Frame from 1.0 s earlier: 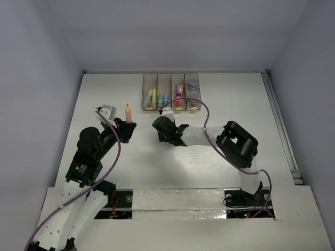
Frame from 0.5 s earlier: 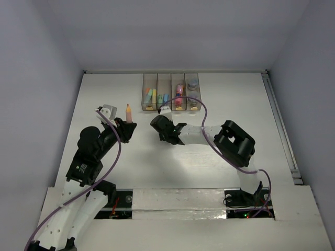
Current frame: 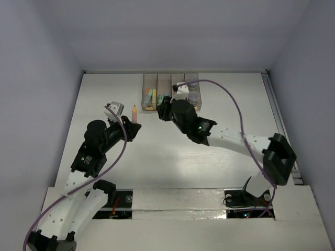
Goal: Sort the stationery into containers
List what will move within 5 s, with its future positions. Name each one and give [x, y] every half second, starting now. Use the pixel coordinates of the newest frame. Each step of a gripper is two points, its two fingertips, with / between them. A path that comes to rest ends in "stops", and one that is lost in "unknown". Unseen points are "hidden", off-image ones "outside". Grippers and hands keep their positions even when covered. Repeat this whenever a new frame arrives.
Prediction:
orange highlighter cap: hidden [144, 102] [141, 102] [138, 102] [139, 102] [141, 102] [140, 101] [139, 102] [139, 104] [138, 107] [137, 110]
right gripper: [158, 108]/[160, 109] [140, 101]/[143, 104] [137, 101]/[140, 103] [134, 100]/[137, 103] [135, 100]/[138, 103] [137, 100]/[140, 103] [137, 100]/[139, 102] [134, 101]/[138, 103] [134, 103]/[137, 105] [133, 105]/[137, 107] [133, 108]/[137, 110]

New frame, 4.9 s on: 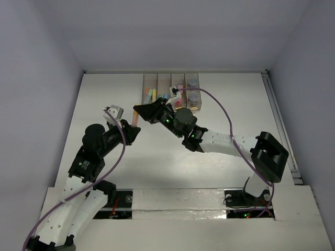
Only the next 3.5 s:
orange highlighter: [135, 119] [135, 126] [134, 133] [138, 124] [146, 106] [151, 91] [151, 94] [147, 96]
orange highlighter cap: [137, 109] [136, 117] [136, 124] [141, 115] [148, 97] [154, 84] [153, 86] [146, 88]
left gripper: [133, 126]/[138, 129] [133, 133]/[138, 137] [132, 140]/[138, 144] [131, 137]/[139, 142] [130, 130]/[143, 136] [129, 125]/[146, 131] [127, 124]/[145, 131] [125, 123]/[142, 130]
right gripper: [133, 107]/[137, 109] [133, 115]/[136, 117] [132, 123]/[136, 125] [137, 112]/[141, 116] [146, 92]/[150, 97] [151, 77]/[156, 83] [146, 81]/[156, 87] [142, 80]/[154, 85]

